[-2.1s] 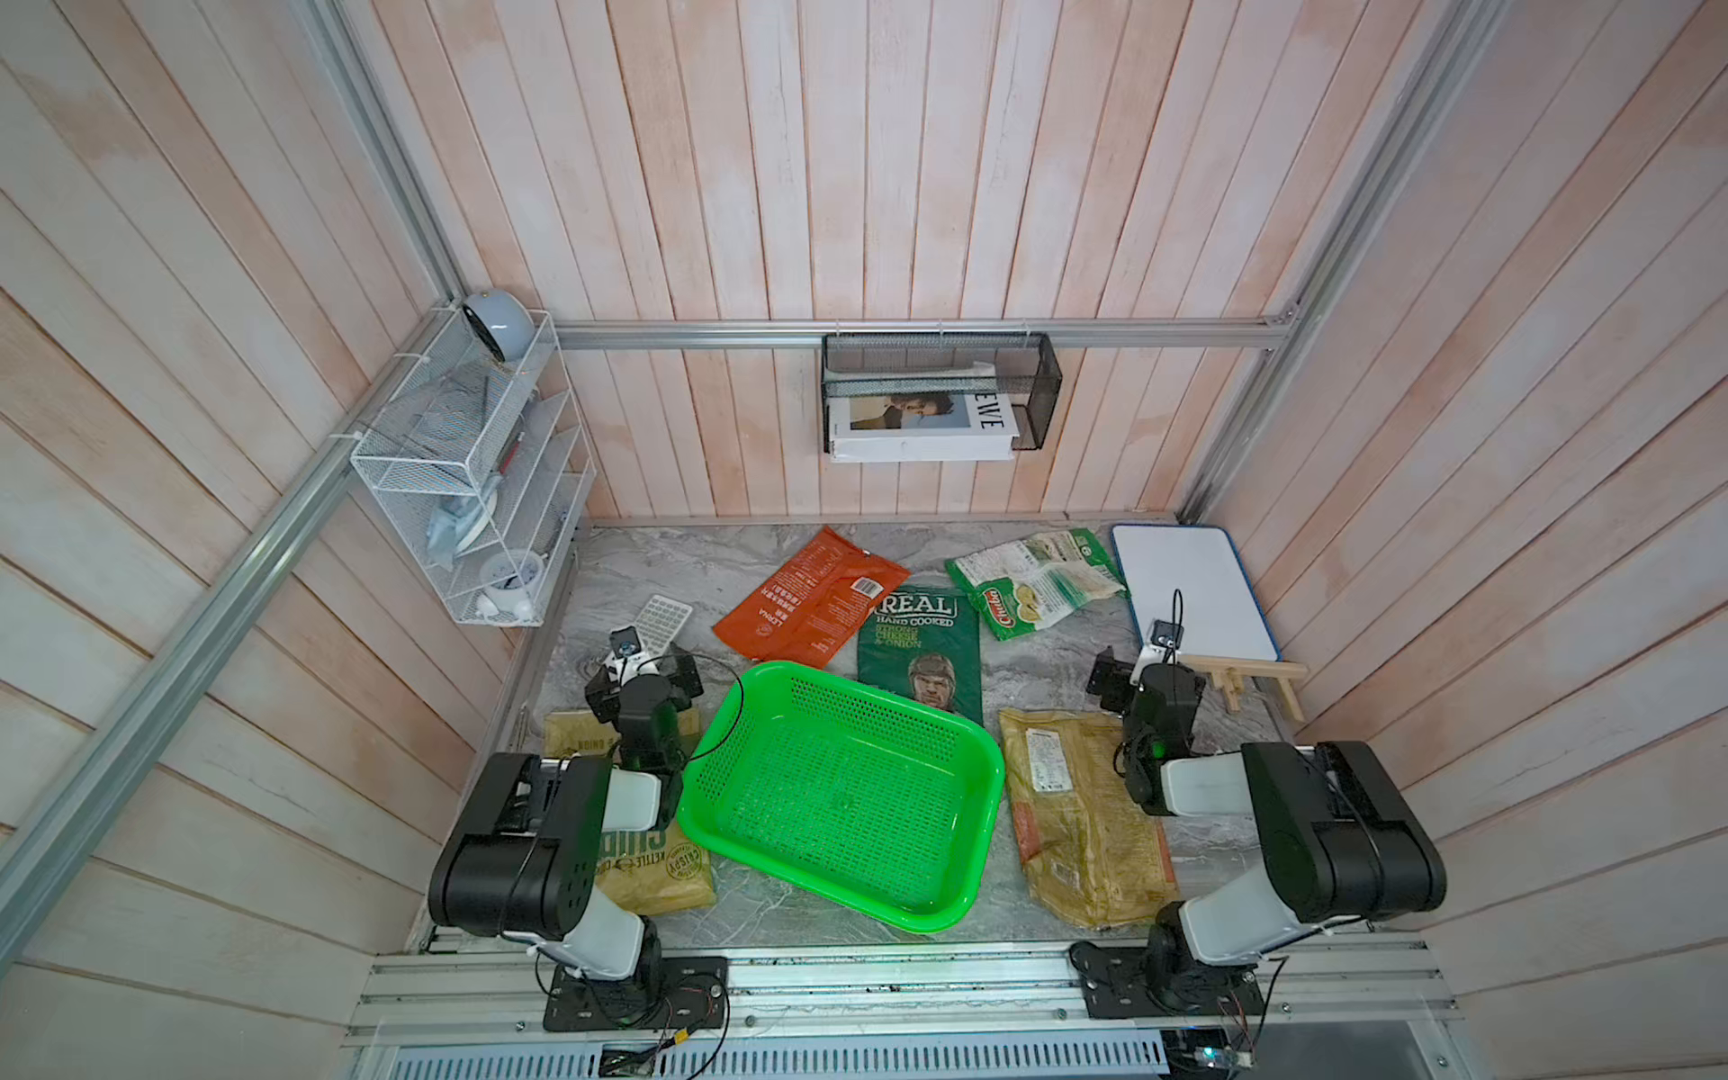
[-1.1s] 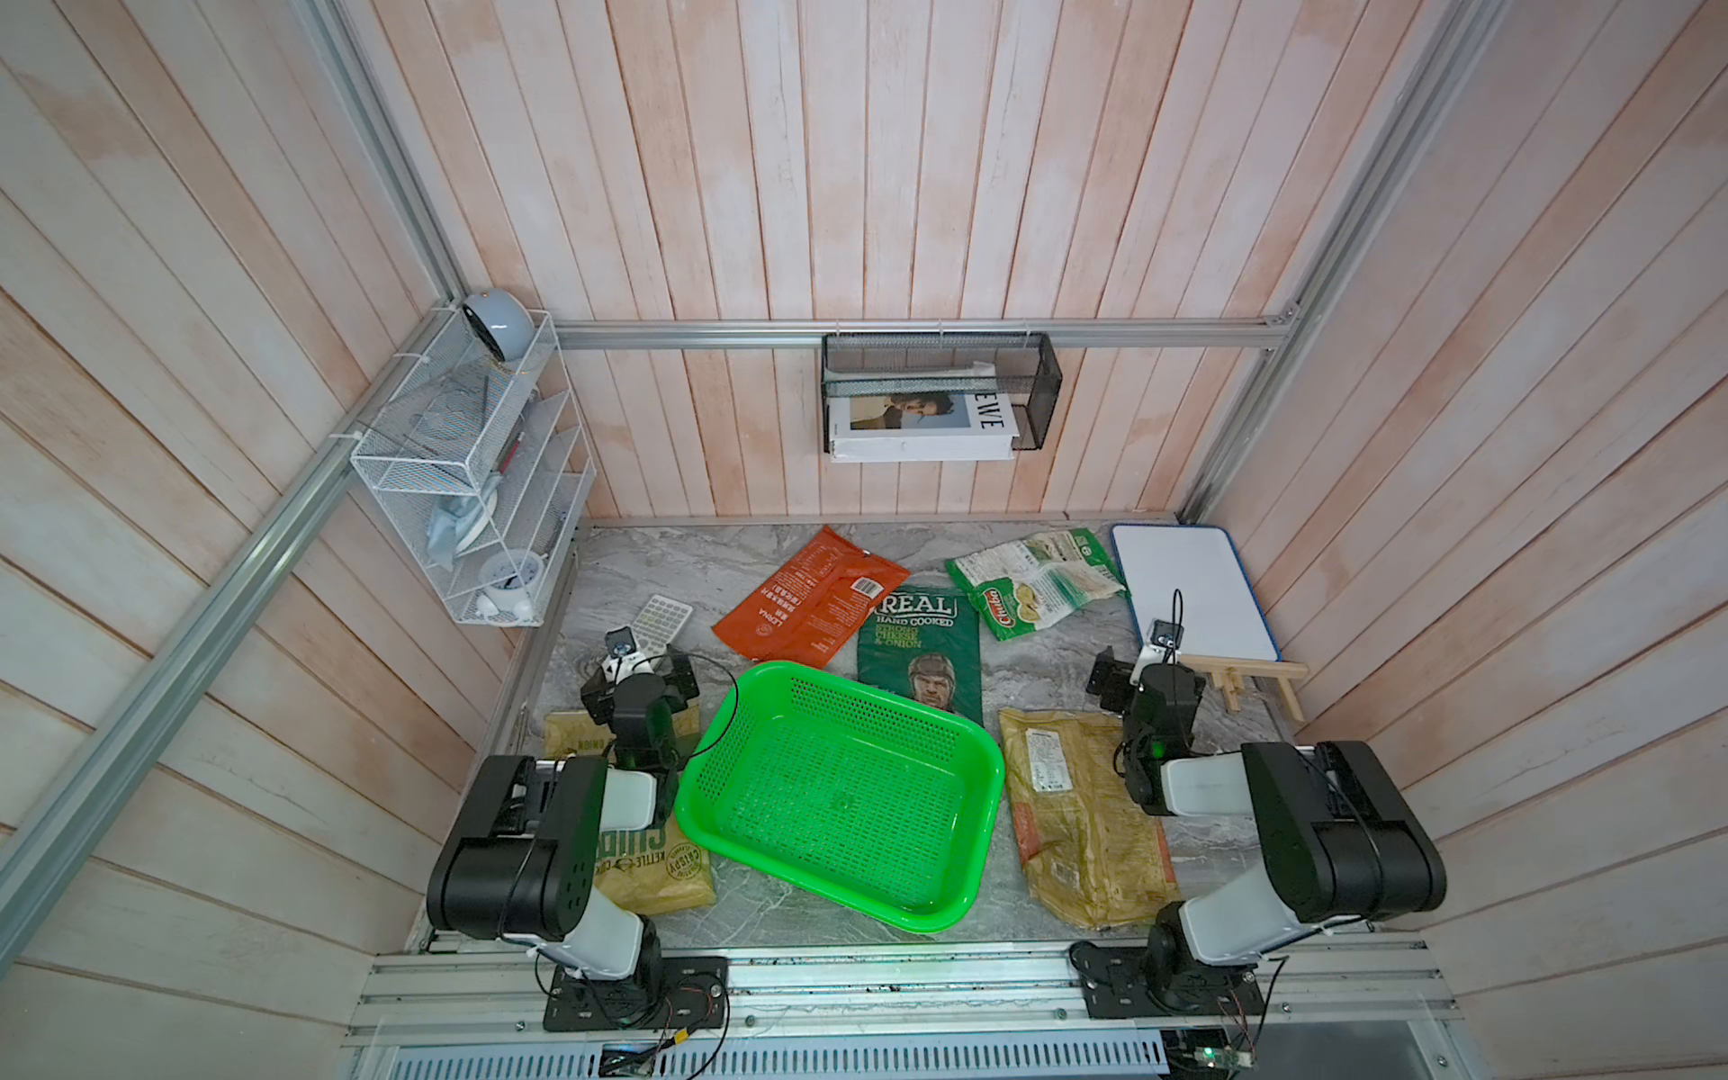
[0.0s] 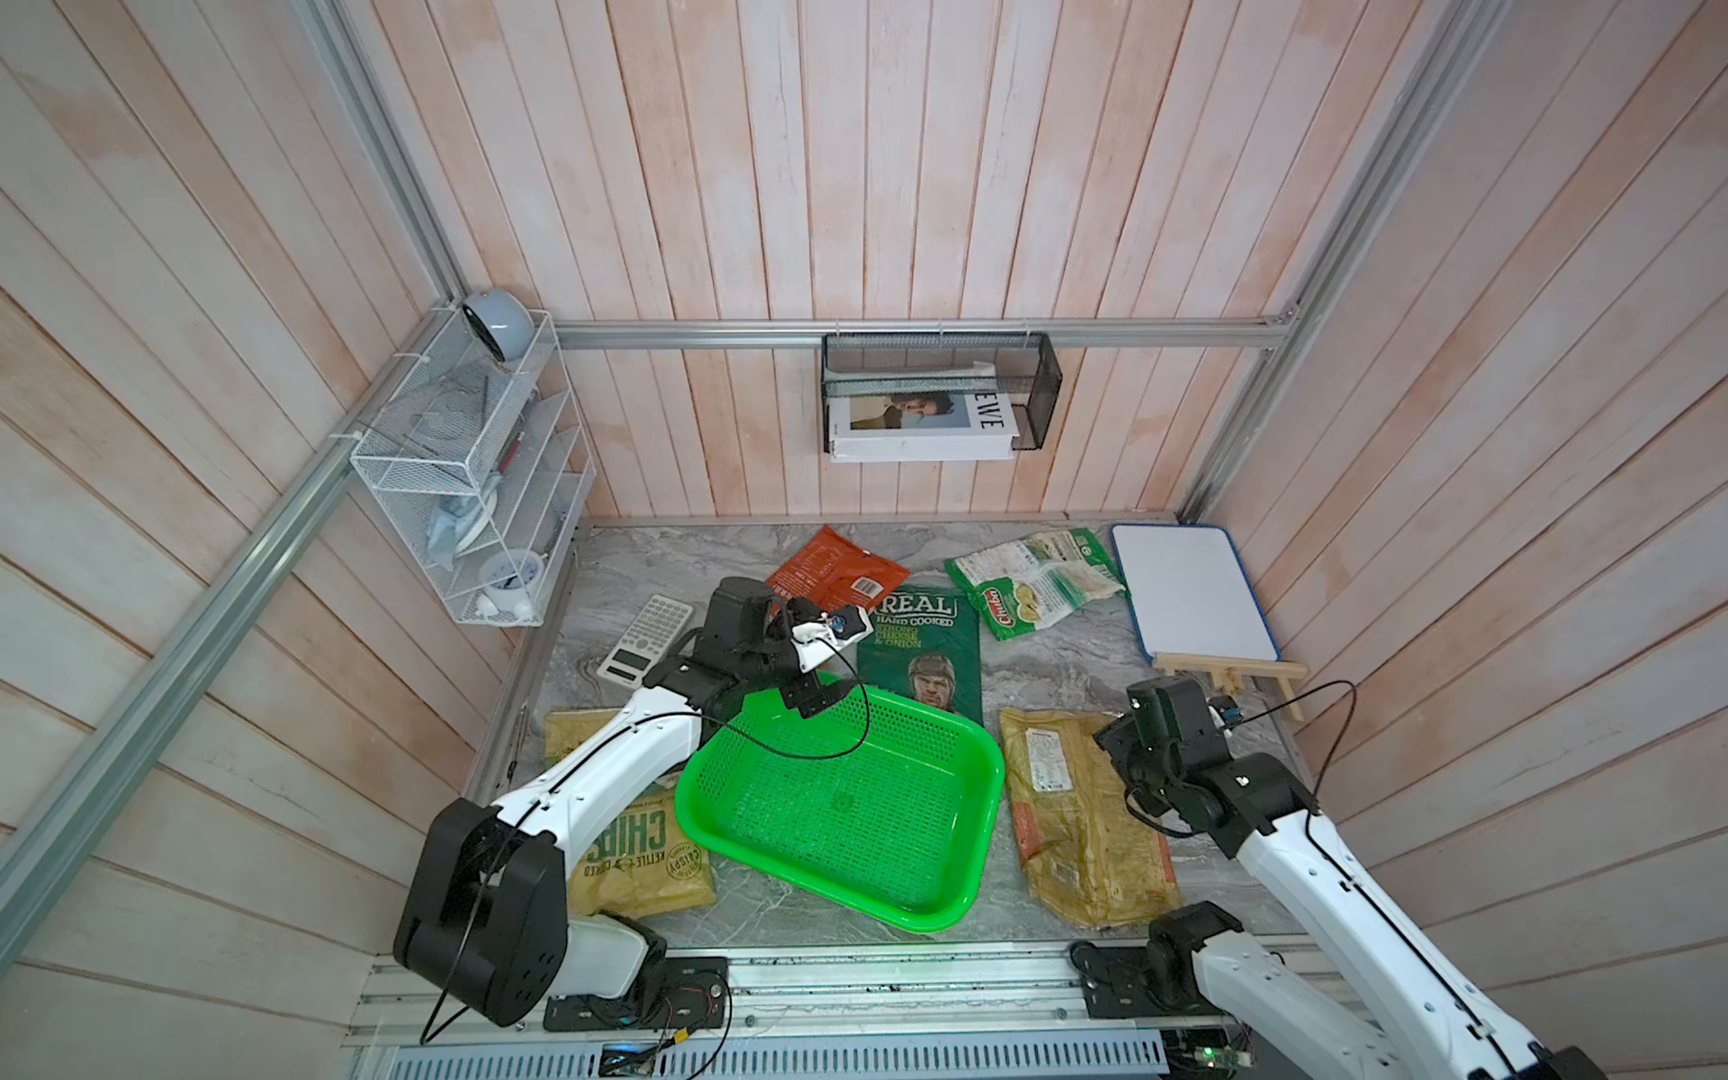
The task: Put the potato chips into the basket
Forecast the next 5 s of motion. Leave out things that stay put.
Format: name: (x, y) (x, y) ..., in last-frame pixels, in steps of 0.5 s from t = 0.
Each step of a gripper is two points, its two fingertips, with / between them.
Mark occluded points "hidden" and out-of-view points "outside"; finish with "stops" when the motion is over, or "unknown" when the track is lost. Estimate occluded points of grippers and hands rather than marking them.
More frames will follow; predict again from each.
tan chip bag with white label: (1088, 815) (1088, 815) (1088, 815) (1088, 815) (1084, 815) (1109, 787) (1161, 745) (1156, 740) (1107, 815) stops
robot's left gripper: (834, 621)/(859, 681) (855, 622)/(875, 688) (855, 633)/(874, 700) (852, 630)/(871, 698) (856, 632)/(874, 701) (854, 627)/(874, 696) (826, 588)/(866, 651) (753, 539)/(818, 579) (693, 530)/(766, 545) (739, 534)/(807, 555) (759, 543)/(823, 568)
robot's right gripper: (1110, 729)/(1135, 767) (1089, 756)/(1106, 783) (1073, 785)/(1090, 812) (1080, 791)/(1087, 801) (1054, 799)/(1073, 814) (1088, 791)/(1088, 791) (1143, 710)/(1143, 710) (1135, 666)/(1135, 666) (1078, 656)/(1089, 656) (1092, 781)/(1132, 806) (1064, 797)/(1092, 810)

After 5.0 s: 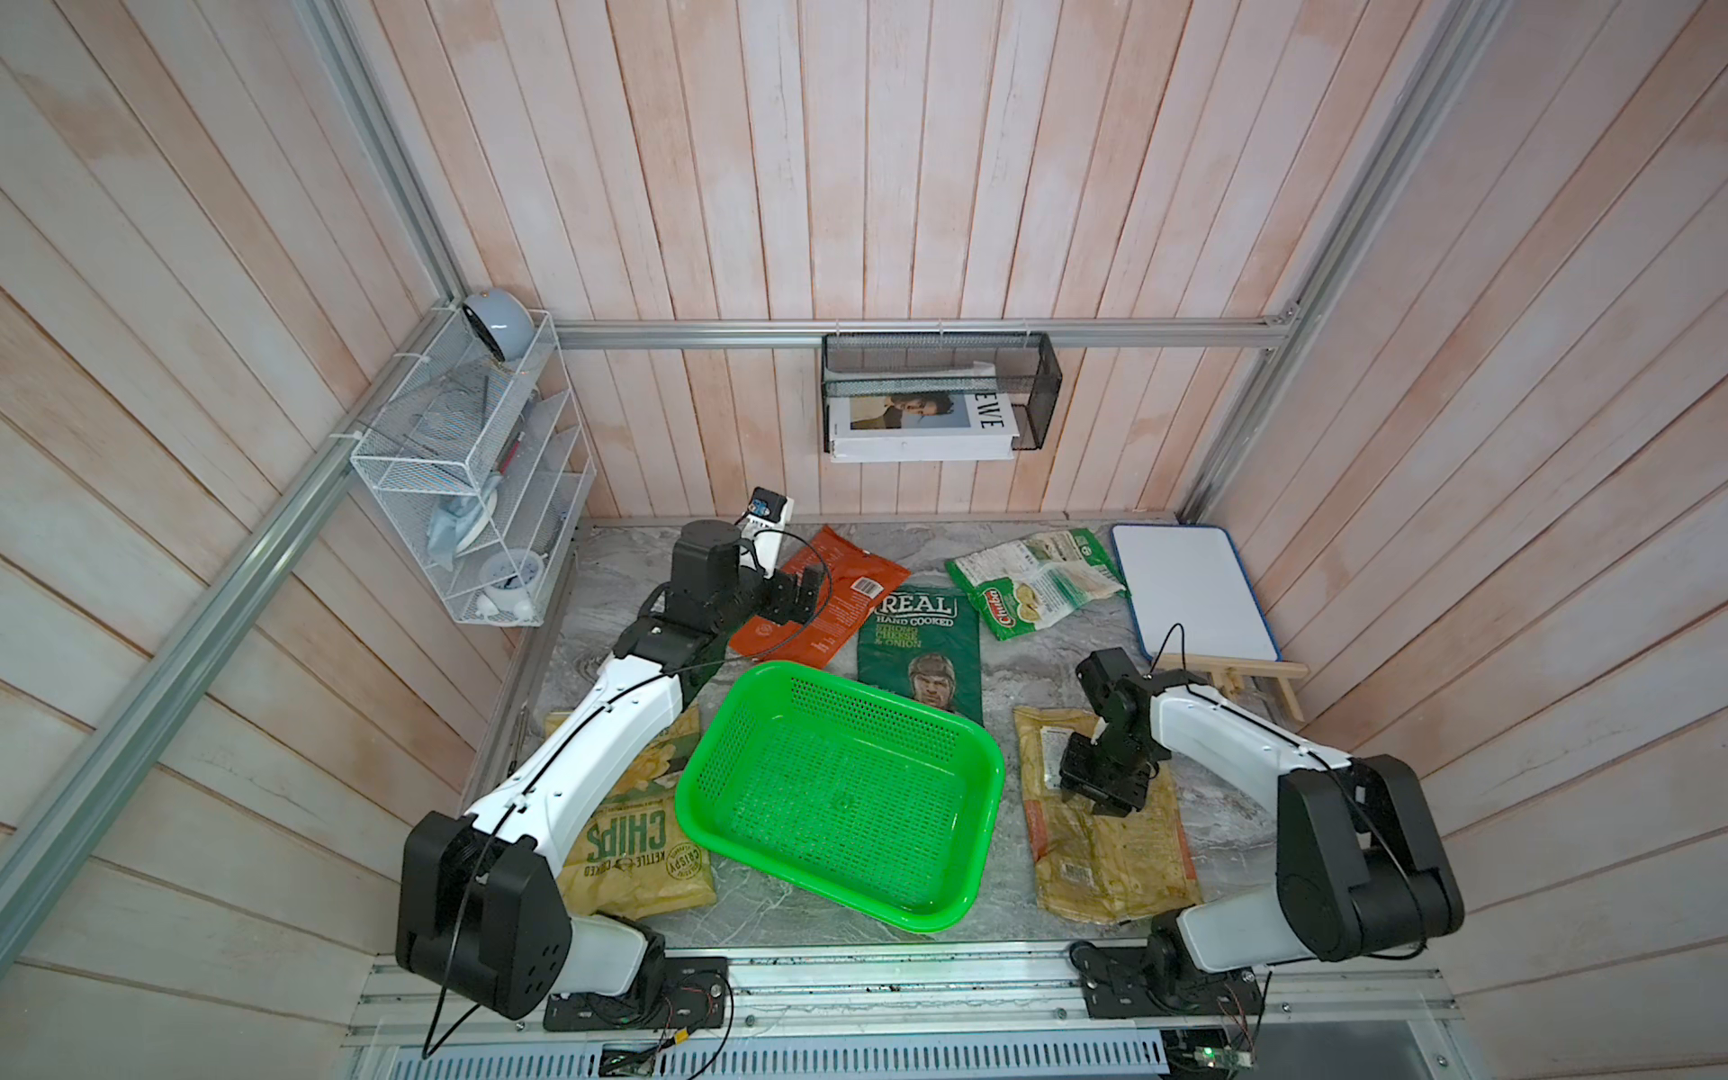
tan chip bag with white label: (1104, 813) (1102, 810) (1121, 769) (1098, 708) (981, 695) (878, 725) (853, 785) stops
robot's left gripper: (759, 543)/(823, 568) (760, 543)/(824, 569) (764, 544)/(829, 570) (737, 534)/(806, 558) (675, 520)/(750, 532) (631, 519)/(711, 523) (616, 518)/(696, 519) (616, 518)/(696, 520) (681, 535)/(745, 534) (757, 549)/(809, 547) (796, 584)/(843, 586)
robot's right gripper: (1065, 799)/(1092, 812) (1073, 782)/(1108, 797) (1103, 762)/(1104, 763) (1114, 654)/(1115, 654) (977, 667)/(978, 666) (862, 722)/(863, 722) (829, 766)/(834, 762) (834, 794)/(853, 774) (869, 804)/(888, 785) (930, 747)/(955, 730) (945, 731)/(973, 715)

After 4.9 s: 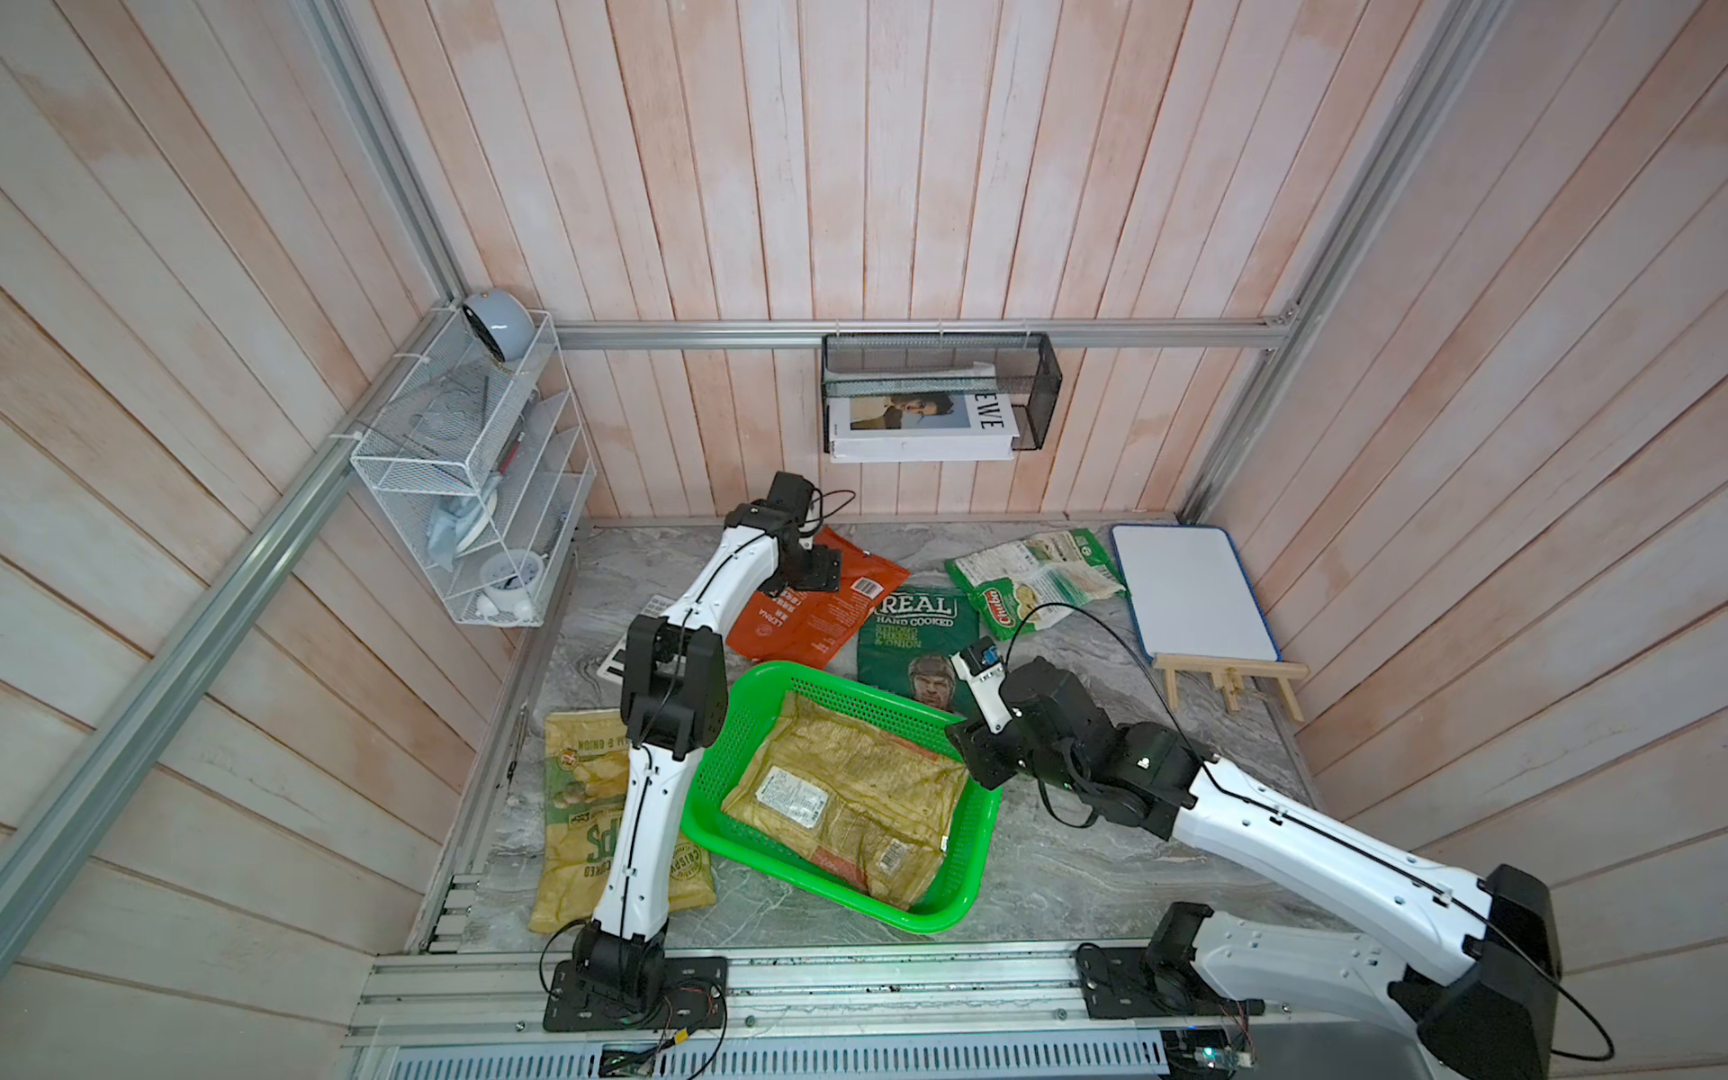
red-orange chip bag: (810, 602) (815, 602) (813, 595) (803, 587) (793, 570) (810, 565) (801, 595) (825, 683) (849, 756) (862, 790) (844, 807)
robot's left gripper: (789, 581)/(837, 582) (801, 585)/(842, 595) (811, 590)/(828, 592) (807, 586)/(808, 586) (793, 558)/(794, 558) (821, 542)/(821, 542) (812, 575)/(813, 576) (849, 677)/(849, 678) (873, 750)/(873, 751) (887, 773)/(887, 786) (884, 729)/(890, 798)
robot's right gripper: (947, 731)/(975, 714) (934, 734)/(961, 717) (922, 728)/(947, 711) (912, 724)/(937, 707) (964, 679)/(990, 672) (1040, 673)/(1065, 678) (1059, 665)/(1084, 670) (1085, 649)/(1108, 654) (1083, 642)/(1106, 647) (1068, 641)/(1090, 646) (1057, 645)/(1079, 650)

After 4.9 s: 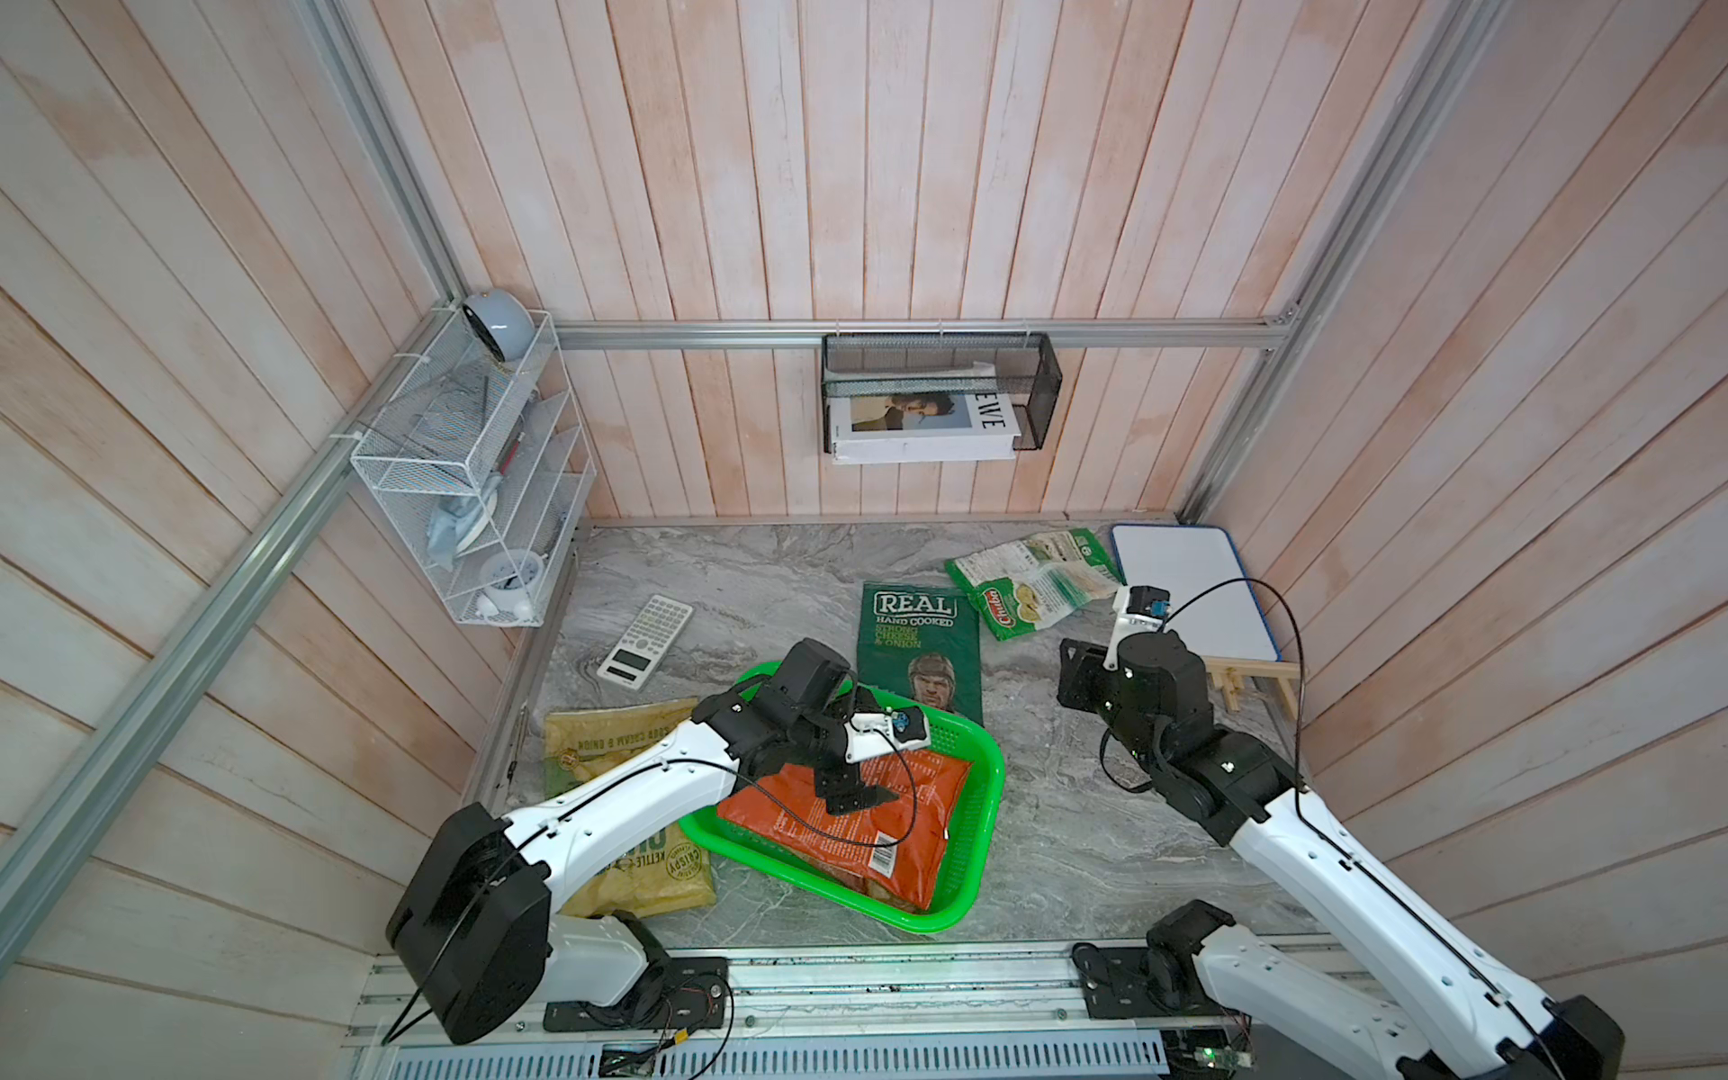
green and white Chuba chip bag: (1034, 580) (1034, 580) (1034, 580) (1034, 580) (1028, 580) (1024, 582) (1009, 619) (1002, 638) (1006, 642) stops
robot's left gripper: (887, 727)/(894, 797) (829, 733)/(840, 794) (796, 749)/(807, 805) (795, 738)/(807, 794) (808, 695)/(822, 757) (803, 696)/(817, 758) (795, 698)/(810, 760) (791, 699)/(807, 760) (782, 696)/(801, 757) (772, 696)/(792, 754) (742, 685)/(768, 738)
robot's right gripper: (1063, 642)/(1085, 647) (1015, 614)/(1041, 618) (1011, 559)/(1037, 569) (1026, 545)/(1055, 556) (1041, 568)/(1068, 577) (1044, 576)/(1045, 576) (1025, 626)/(1030, 627) (974, 612)/(995, 613) (944, 588)/(966, 587) (947, 610)/(965, 608) (960, 616)/(960, 616)

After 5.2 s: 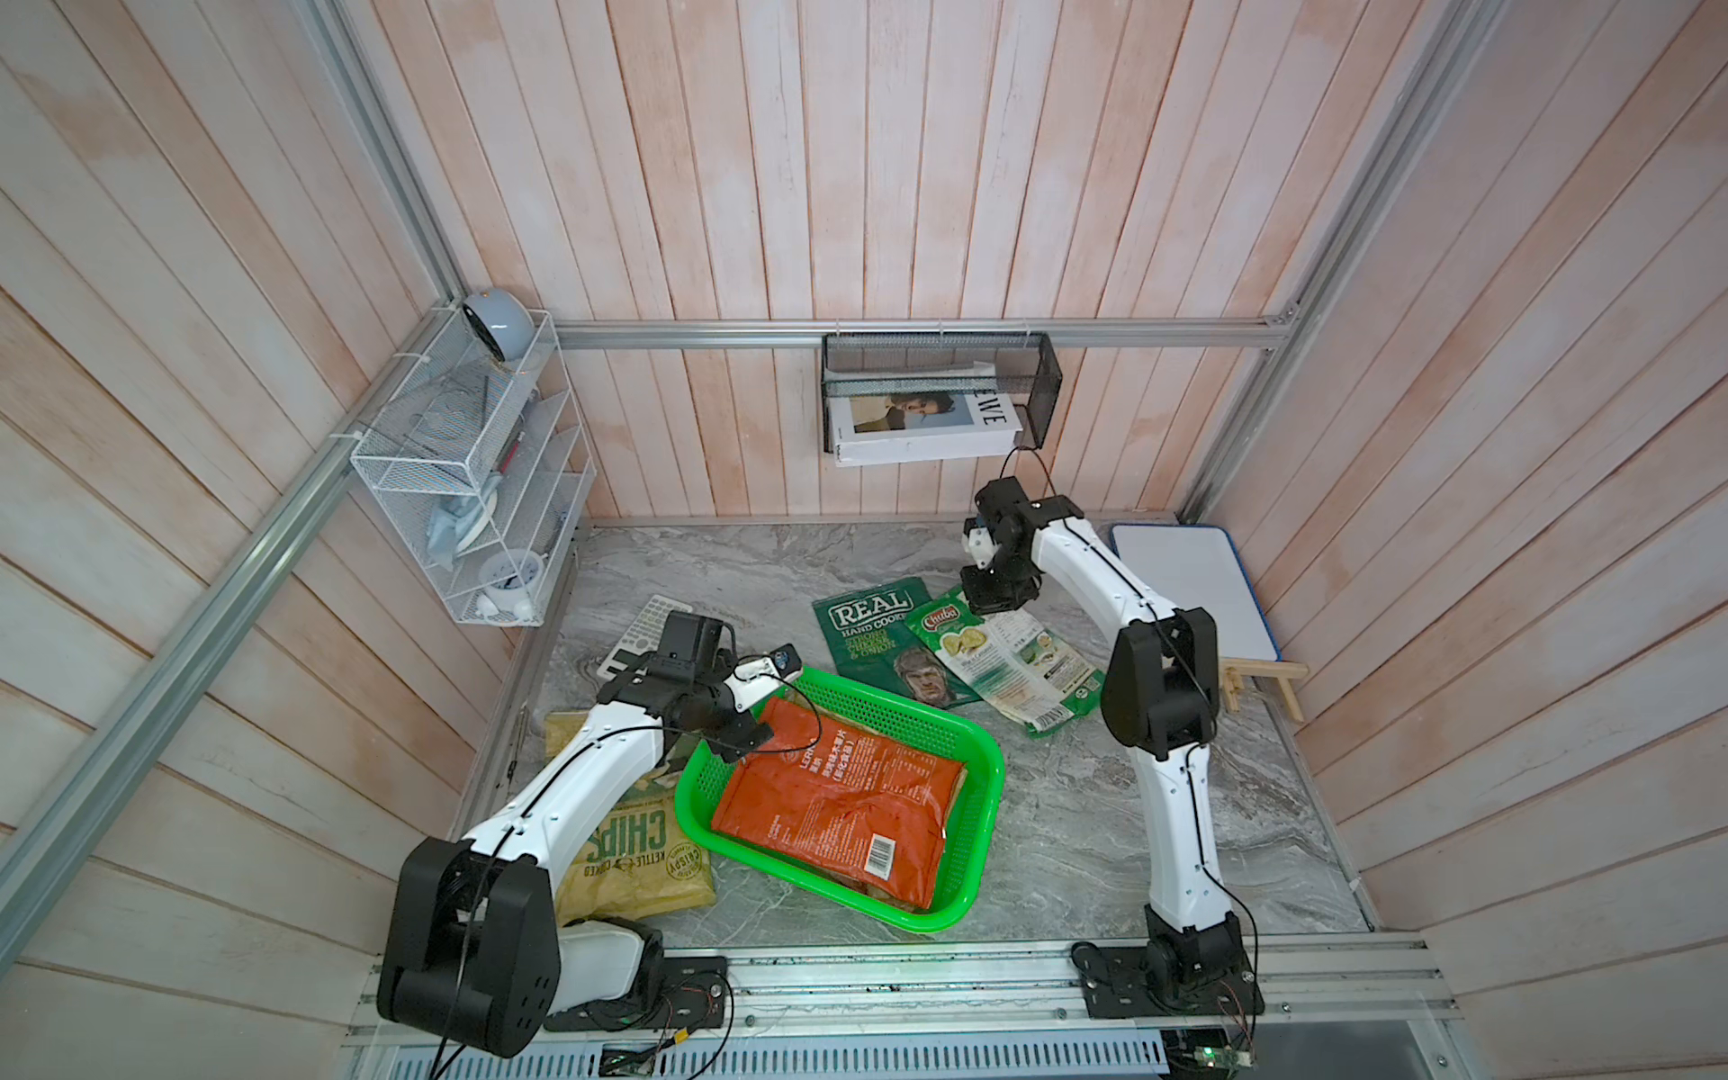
robot's left gripper: (743, 680)/(769, 732) (764, 652)/(789, 697) (768, 608)/(801, 649) (748, 593)/(787, 630) (786, 617)/(819, 666) (794, 632)/(823, 683) (796, 635)/(824, 687) (796, 636)/(824, 687) (791, 631)/(819, 683) stops
robot's right gripper: (977, 612)/(977, 612) (1014, 562)/(1014, 562) (983, 573)/(983, 573) (960, 594)/(960, 594) (980, 608)/(1007, 605) (972, 639)/(997, 632) (986, 638)/(986, 638) (985, 625)/(985, 625) (982, 553)/(982, 553) (983, 548)/(983, 548) (962, 560)/(992, 557)

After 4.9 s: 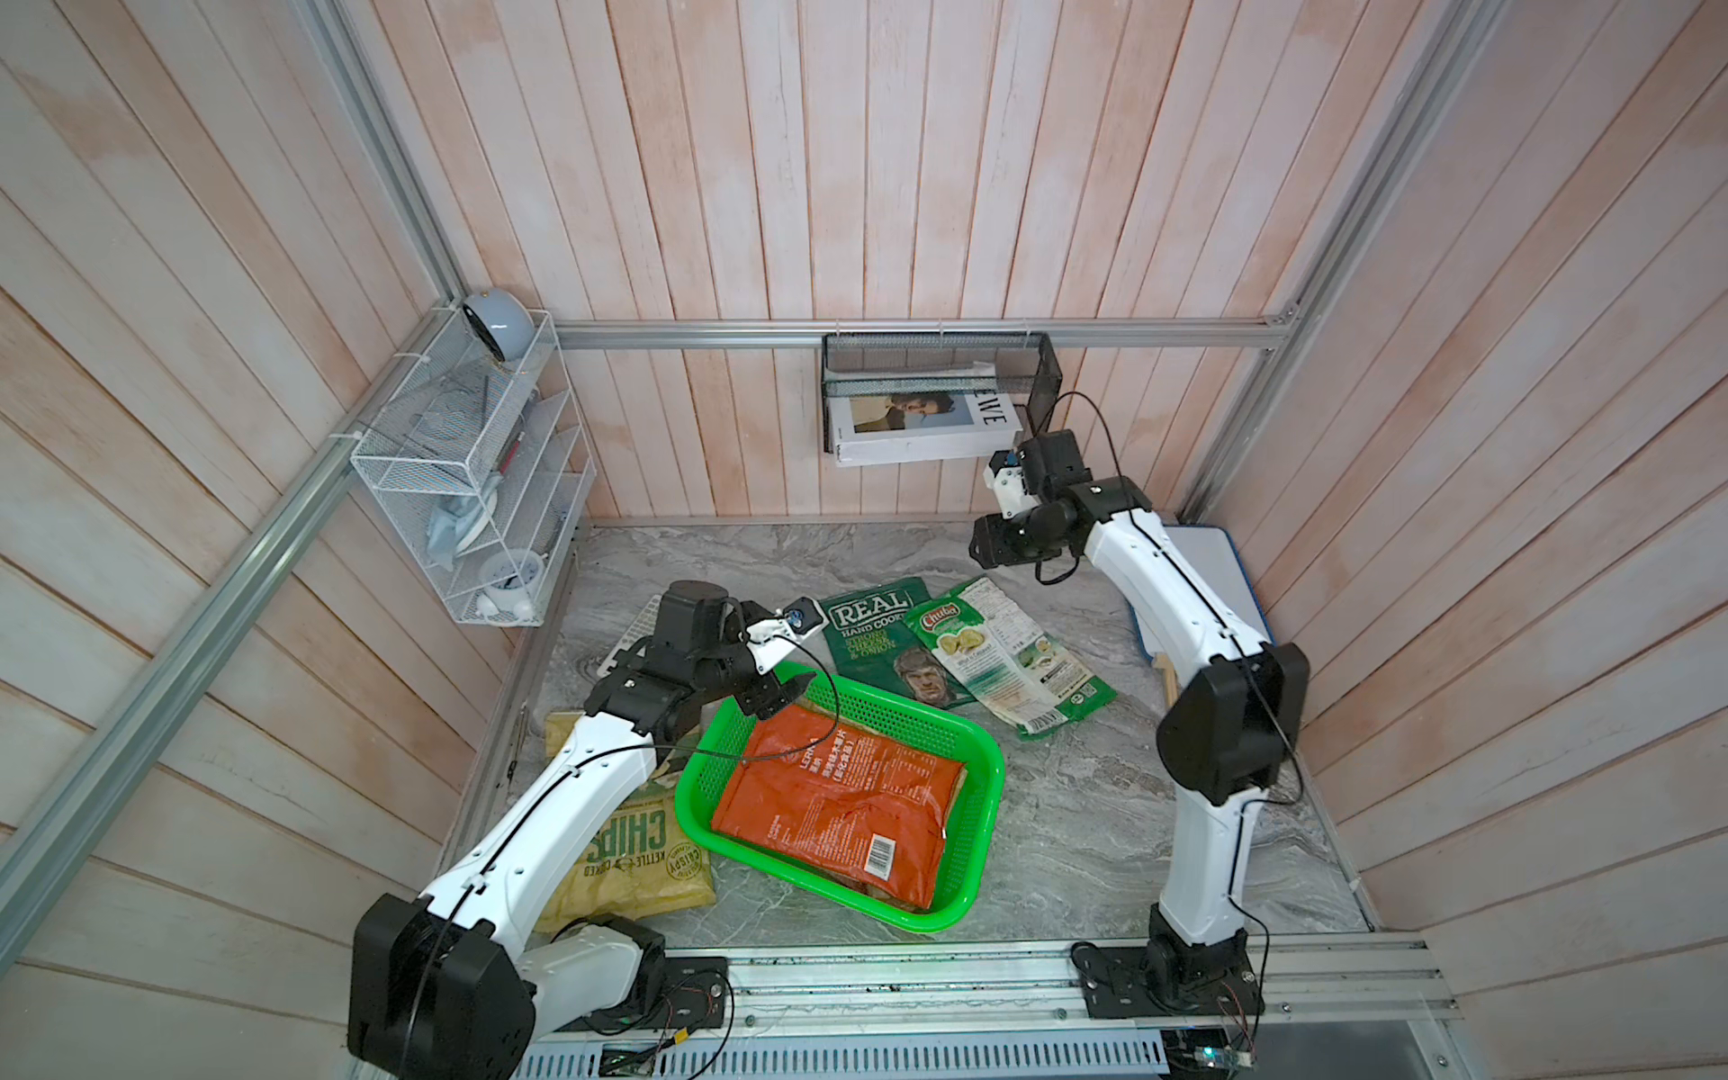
green and white Chuba chip bag: (1012, 656) (1009, 668) (1007, 668) (1015, 651) (967, 637) (848, 761) (842, 805) stops
robot's left gripper: (781, 623)/(812, 676) (781, 623)/(811, 675) (780, 623)/(811, 676) (770, 611)/(805, 660) (732, 576)/(777, 617) (648, 547)/(708, 571) (645, 546)/(705, 568) (655, 551)/(715, 573) (740, 548)/(795, 562) (858, 596)/(913, 605) (865, 643)/(920, 646)
robot's right gripper: (967, 553)/(998, 549) (957, 619)/(985, 614) (974, 634)/(974, 634) (981, 602)/(981, 602) (929, 588)/(929, 588) (806, 716)/(806, 716) (791, 750)/(810, 737) (844, 834)/(855, 817) (880, 799)/(894, 783) (1006, 693)/(1031, 689) (998, 695)/(1023, 692)

